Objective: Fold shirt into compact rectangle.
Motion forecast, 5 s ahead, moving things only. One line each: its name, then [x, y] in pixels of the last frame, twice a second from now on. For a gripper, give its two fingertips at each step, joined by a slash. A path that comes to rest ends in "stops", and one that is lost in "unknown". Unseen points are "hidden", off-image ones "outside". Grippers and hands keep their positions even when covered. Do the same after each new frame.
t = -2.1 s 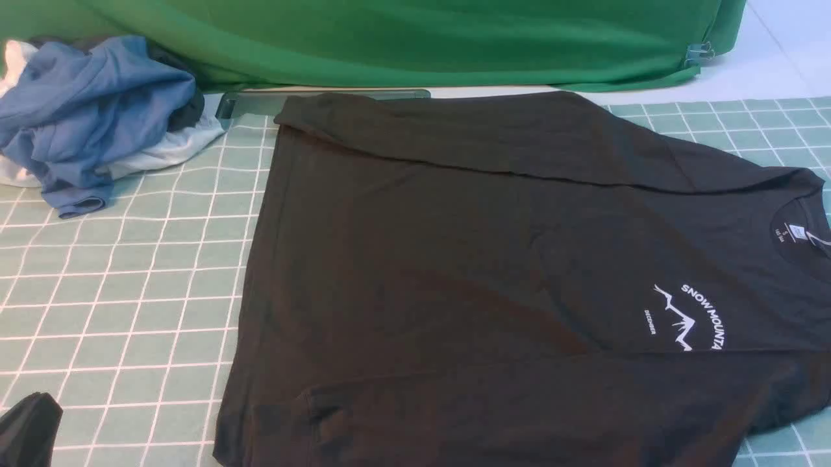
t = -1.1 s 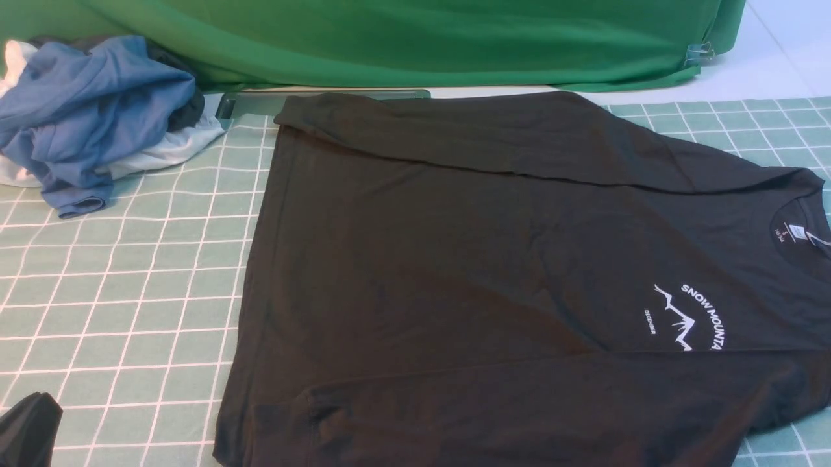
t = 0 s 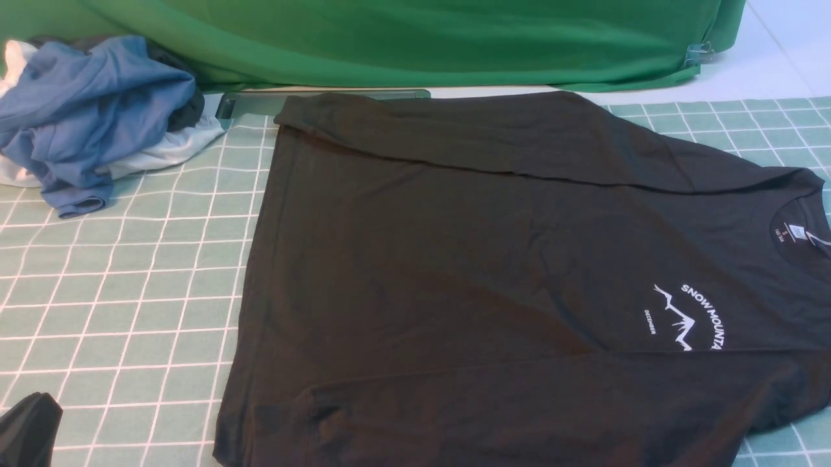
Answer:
black long-sleeve shirt: [514, 288] [514, 288] [514, 288] [514, 288] [514, 288] [514, 288] [514, 288] [514, 288] [514, 288] [514, 284] [509, 267]
robot's left gripper: [37, 409]/[39, 409] [37, 409]/[39, 409] [50, 393]/[51, 393] outside [94, 302]/[96, 300] [243, 422]/[248, 421] [252, 415]/[284, 409] [248, 414]/[290, 408] [278, 416]/[285, 415] [293, 283]/[297, 282] [282, 162]/[285, 161]

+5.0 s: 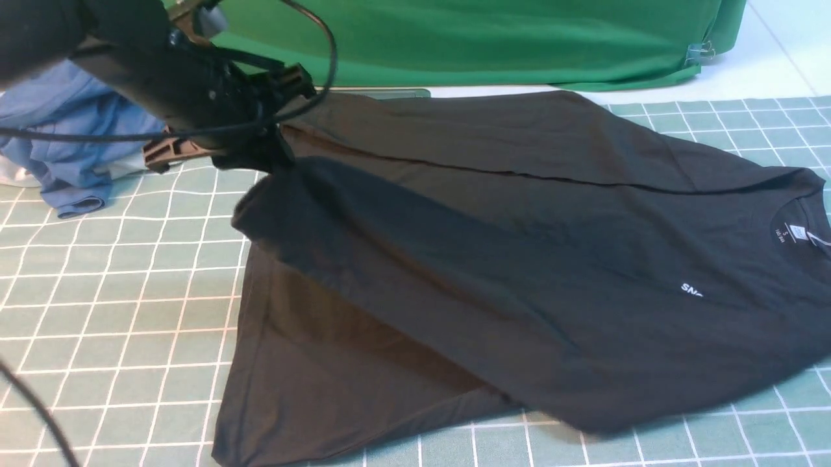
robot's left gripper: [284, 162]/[286, 161] [293, 194]/[303, 190] [255, 114]/[288, 92] [303, 137]/[328, 116] [309, 130]/[329, 109] [318, 96]/[320, 94] [295, 86]/[297, 84] [269, 237]/[271, 236] [245, 233]/[275, 224] [201, 419]/[252, 397] [219, 453]/[265, 434]

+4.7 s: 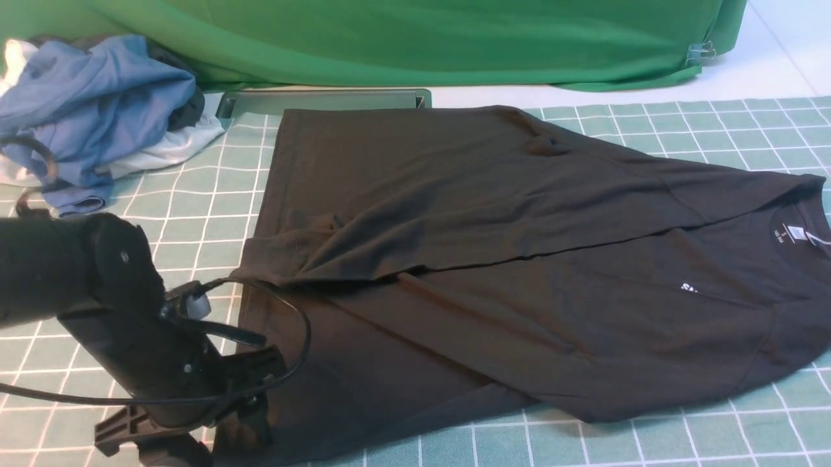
black long-sleeve shirt: [508, 272] [508, 272] [508, 272] [508, 272] [508, 272] [508, 285] [509, 305] [510, 305] [514, 273] [515, 242] [516, 220]
robot's left gripper: [213, 462]/[264, 440] [229, 447]/[249, 441] [228, 418]/[230, 418] [221, 410]/[224, 410] [221, 410]/[224, 410] [219, 416]/[221, 416] [180, 458]/[183, 458] outside [239, 285]/[241, 285] [259, 170]/[260, 169] [270, 158]/[271, 157]
robot's right gripper: outside outside [703, 333]/[746, 307] [637, 427]/[668, 375] [626, 416]/[651, 364] [646, 399]/[649, 392] [679, 464]/[682, 457] [674, 456]/[678, 449] [633, 285]/[639, 282] [591, 175]/[596, 172] [556, 146]/[561, 144]

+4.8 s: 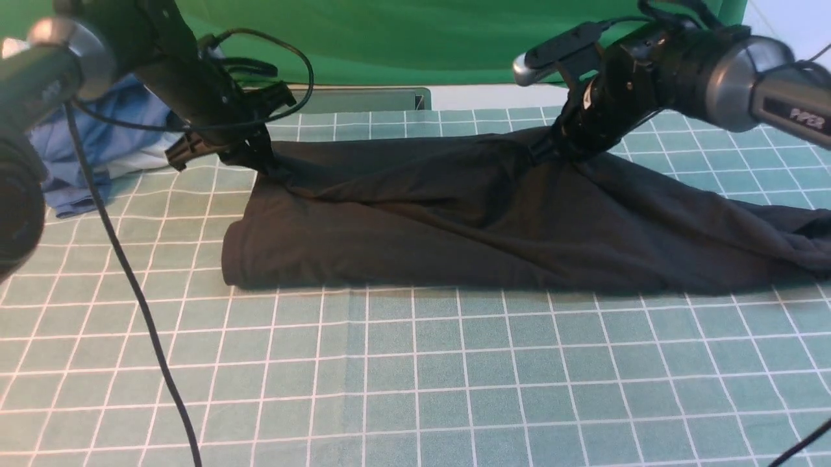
black long-sleeve shirt: [515, 223] [516, 216] [517, 208] stops
robot's left gripper: [270, 164]/[271, 164] [264, 142]/[266, 141] [239, 149]/[275, 129] [324, 210]/[325, 210] [312, 128]/[313, 128] [258, 120]/[262, 117] [352, 171]/[361, 165] [319, 147]/[328, 140] [235, 222]/[264, 209] [243, 256]/[290, 232] [277, 251]/[284, 247]
robot's right gripper: [568, 150]/[573, 148] [553, 130]/[559, 128] [552, 97]/[573, 89] [596, 69]/[599, 68] [607, 83]/[609, 82] [726, 121]/[729, 121] [724, 159]/[726, 159] [731, 157]/[733, 157] [762, 210]/[765, 210] [757, 198]/[760, 198] [786, 213]/[796, 212]

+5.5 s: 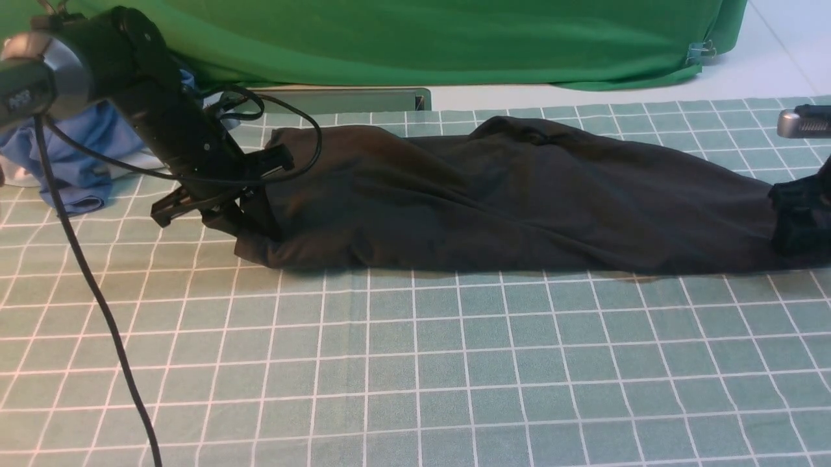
black long-sleeve shirt: [517, 204] [508, 221] [483, 292] [538, 324] [590, 327] [544, 323] [499, 319] [473, 324] stops
robot's left gripper: [265, 242]/[273, 239] [250, 245]/[258, 242] [204, 329]/[213, 326] [250, 389]/[259, 384] [310, 357]/[333, 348] [216, 263]/[271, 253] [149, 164]/[151, 163] [139, 164]/[140, 164] [155, 176]/[156, 175] [223, 202]/[225, 201] [234, 197]/[235, 196]
robot's right gripper: [779, 249]/outside [780, 251]/[786, 252] outside outside outside outside [515, 190]/[519, 190] [316, 294]/[335, 289] [397, 228]/[410, 221] [715, 205]/[717, 202] outside

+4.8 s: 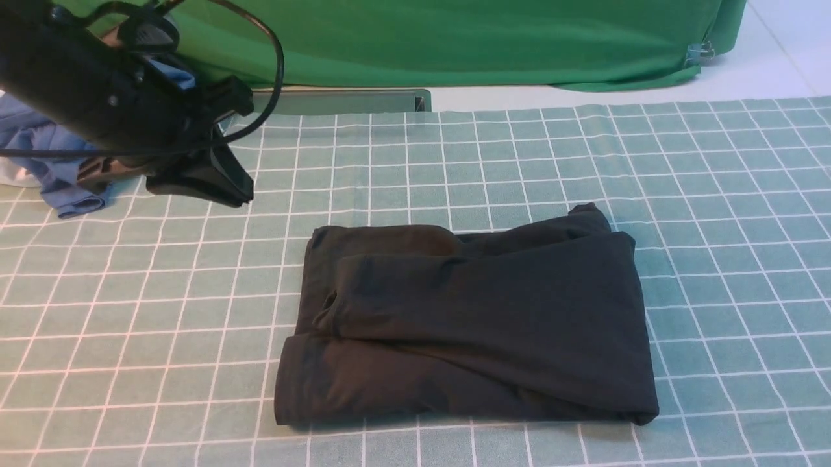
robot's left gripper: [244, 191]/[246, 190] [232, 200]/[234, 199] [231, 198]/[232, 197] [227, 197]/[229, 196] [220, 189]/[222, 188] [218, 167]/[219, 167] [212, 174]/[213, 174] [170, 122]/[172, 121] [140, 305]/[142, 306] [53, 334]/[55, 334] outside
robot's right gripper: outside outside [768, 374]/[772, 370] [762, 379]/[768, 370] outside outside outside stops

